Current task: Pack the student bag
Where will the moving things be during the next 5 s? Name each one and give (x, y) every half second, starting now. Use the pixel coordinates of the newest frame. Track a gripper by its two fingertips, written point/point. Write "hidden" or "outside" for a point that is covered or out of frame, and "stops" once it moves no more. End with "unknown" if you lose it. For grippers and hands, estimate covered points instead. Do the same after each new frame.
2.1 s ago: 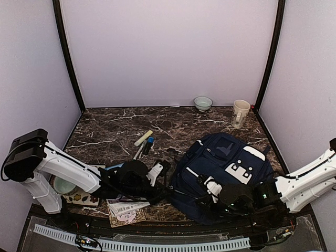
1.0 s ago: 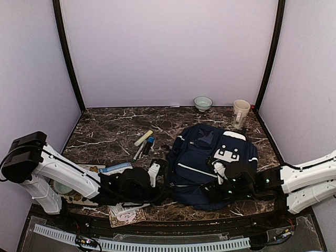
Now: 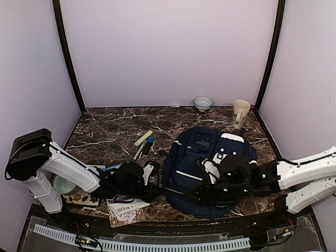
navy blue backpack: (209, 171) (207, 171) (205, 172) (206, 173) (208, 171) (212, 168) (216, 165) stops
left gripper: (163, 189)/(163, 191) (162, 188)/(162, 191) (158, 187)/(158, 190) (161, 184)/(161, 186) (164, 179)/(164, 181) (169, 172)/(169, 174) (174, 164)/(173, 166) (167, 159)/(164, 165) (145, 150)/(140, 160) (123, 157)/(121, 168) (109, 168)/(108, 176)
right gripper: (186, 193)/(189, 197) (171, 195)/(173, 198) (173, 193)/(174, 196) (177, 192)/(179, 194) (184, 189)/(185, 192) (189, 188)/(191, 190) (189, 182)/(191, 185) (183, 180)/(188, 189) (188, 175)/(192, 184) (182, 186)/(188, 194) (178, 191)/(185, 199)

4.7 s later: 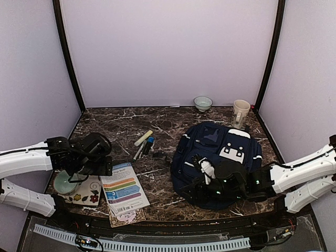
white book with colored stripes: (124, 189) (124, 189) (125, 189) (126, 188) (127, 185) (123, 174) (131, 166) (148, 171) (157, 181) (158, 181) (165, 167)
left gripper: (112, 165)/(111, 176) (106, 170)/(105, 177) (107, 168)/(106, 175) (108, 167)/(106, 172) (106, 164)/(106, 166) (106, 147)/(106, 149) (120, 134)/(119, 136) (142, 135)/(141, 137) (155, 143)/(154, 145) (159, 145)/(158, 147) (144, 130)/(150, 141)
right gripper: (180, 189)/(186, 197) (176, 193)/(184, 201) (176, 193)/(183, 200) (176, 192)/(183, 200) (174, 192)/(182, 199) (172, 185)/(179, 194) (173, 176)/(181, 187) (184, 160)/(183, 175) (191, 158)/(186, 172) (186, 169)/(183, 175) (188, 163)/(186, 166)

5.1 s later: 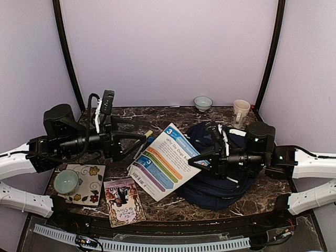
white book with colored stripes: (168, 162) (175, 141) (173, 139) (171, 136) (167, 134) (162, 135) (157, 135) (151, 136) (152, 139) (153, 142) (154, 144)
left gripper: (138, 124)/(146, 139) (131, 131)/(138, 146) (133, 137)/(133, 154) (131, 146)/(132, 156) (130, 149)/(132, 153) (131, 147)/(132, 150) (131, 147)/(131, 149) (129, 147)/(129, 149) (130, 149)/(130, 151) (132, 150)/(132, 152) (133, 152)/(133, 154)
right gripper: (189, 160)/(188, 162) (198, 142)/(197, 145) (199, 140)/(199, 142) (203, 136)/(202, 139) (206, 133)/(202, 138) (207, 132)/(198, 141) (203, 148)/(198, 158) (196, 178)/(201, 187) (195, 183)/(201, 192) (197, 188)/(203, 195) (196, 185)/(199, 189)

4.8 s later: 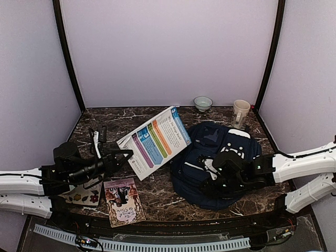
navy blue backpack: (216, 165) (210, 165) (205, 164) (204, 162) (205, 159) (206, 155) (207, 152) (207, 155) (206, 160) (205, 161) (203, 161)
white book with colored stripes: (154, 143) (155, 145) (150, 148) (153, 145) (157, 151) (161, 161) (164, 170) (167, 169) (182, 163) (186, 160) (185, 160)
left gripper: (133, 152)/(133, 154) (134, 153)/(134, 155) (129, 155)/(129, 157) (131, 153)/(131, 155) (134, 159)/(134, 161) (138, 167)/(138, 169) (141, 175)/(141, 177) (147, 174)/(147, 176) (163, 169)/(163, 171) (167, 166)/(167, 168) (164, 163)/(164, 165)
right gripper: (201, 187)/(204, 192) (186, 179)/(189, 182) (180, 162)/(182, 165) (187, 150)/(189, 152) (190, 140)/(192, 143) (191, 131)/(193, 134) (192, 122)/(194, 124) (188, 128)/(190, 131) (179, 139)/(181, 142) (178, 141)/(179, 144) (177, 142)/(178, 145)

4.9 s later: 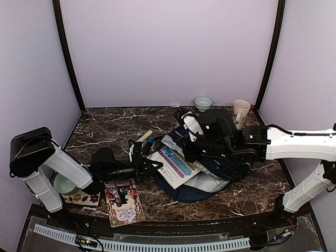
white book with colored stripes: (185, 160) hidden hidden (200, 155) hidden hidden hidden hidden hidden hidden hidden
pink illustrated paperback: (124, 202) (124, 202) (124, 202) (124, 202) (124, 202) (124, 202) (124, 202) (124, 202) (128, 201) (133, 200) (138, 199)
left gripper: (163, 164)/(163, 166) (171, 159)/(171, 161) (178, 154)/(178, 156) (176, 152)/(179, 158) (164, 159)/(165, 166) (144, 177)/(144, 185) (118, 194)/(117, 204) (118, 198)/(115, 208) (125, 198)/(120, 207) (127, 198)/(122, 204) (130, 197)/(126, 202)
right gripper: (177, 142)/(178, 145) (175, 141)/(177, 143) (174, 139)/(176, 141) (180, 143)/(181, 146) (182, 154)/(184, 157) (162, 166)/(167, 172) (137, 180)/(145, 188) (133, 190)/(140, 197) (134, 197)/(143, 205) (136, 199)/(147, 208) (138, 200)/(149, 209)

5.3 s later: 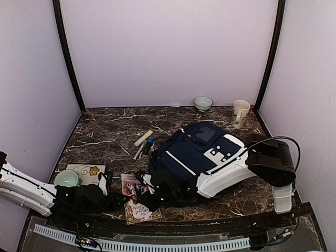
pink illustrated paperback: (140, 198) (140, 196) (135, 185) (145, 182) (156, 197) (161, 198) (168, 186) (175, 173) (182, 162) (181, 163) (177, 161)
left gripper: (131, 197)/(129, 200) (131, 195)/(130, 198) (129, 184)/(128, 186) (137, 182)/(136, 184) (148, 196)/(147, 198) (151, 197)/(150, 200) (146, 190)/(151, 197) (142, 182)/(151, 194) (138, 174)/(151, 191) (135, 167)/(142, 183) (138, 163)/(143, 179)
right gripper: (138, 200)/(150, 209) (142, 196)/(153, 206) (150, 182)/(160, 191) (172, 175)/(180, 186) (183, 188)/(186, 195) (182, 192)/(184, 194) (187, 182)/(188, 184) (192, 172)/(192, 174) (197, 162)/(196, 164) (201, 163)/(201, 166) (198, 161)/(198, 164)

